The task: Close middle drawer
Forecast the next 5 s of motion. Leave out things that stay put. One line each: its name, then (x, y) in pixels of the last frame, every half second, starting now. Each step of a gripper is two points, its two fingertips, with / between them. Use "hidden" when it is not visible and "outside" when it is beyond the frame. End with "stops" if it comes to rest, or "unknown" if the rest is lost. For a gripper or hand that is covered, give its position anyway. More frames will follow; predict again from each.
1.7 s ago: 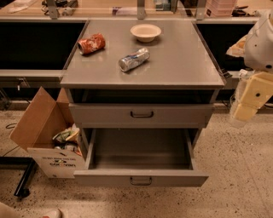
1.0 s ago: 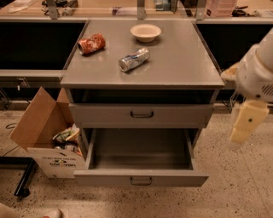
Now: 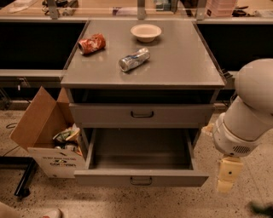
robot gripper: (202, 130)/(222, 194) (192, 142)/(213, 204) (177, 161)/(200, 216) (168, 178)/(188, 216) (166, 197)/(180, 216) (168, 213)/(175, 216) (170, 215)/(173, 216) (168, 208)/(171, 210) (164, 200)/(166, 202) (162, 195)/(164, 197) (166, 192)/(168, 194)

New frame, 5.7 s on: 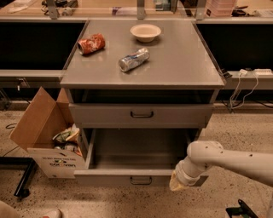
gray drawer with black handle: (140, 156) (140, 156) (140, 155) (140, 152) (140, 149) (140, 149) (140, 149) (140, 148) (140, 145) (140, 142) (140, 141)
robot gripper: (171, 187)/(172, 190) (170, 184)/(174, 195) (169, 181)/(176, 199) (167, 175)/(180, 205) (166, 170)/(179, 203) (166, 172)/(173, 192) (167, 174)/(170, 182) (168, 173)/(169, 177) (167, 170)/(169, 178) (167, 167)/(170, 179) (167, 165)/(169, 172)

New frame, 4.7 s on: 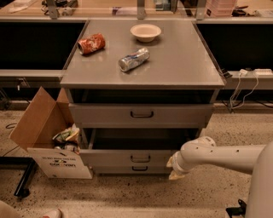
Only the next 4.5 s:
gray drawer with black handle: (140, 141) (140, 141) (140, 141) (140, 140) (140, 140) (140, 138) (140, 134) stops
robot gripper: (167, 166)/(170, 179) (166, 164)/(168, 169) (166, 163)/(168, 165) (166, 162)/(168, 165) (166, 162)/(167, 164) (166, 157)/(168, 170) (166, 149)/(173, 181) (165, 149)/(172, 180) (165, 149)/(172, 180) (167, 147)/(173, 179)

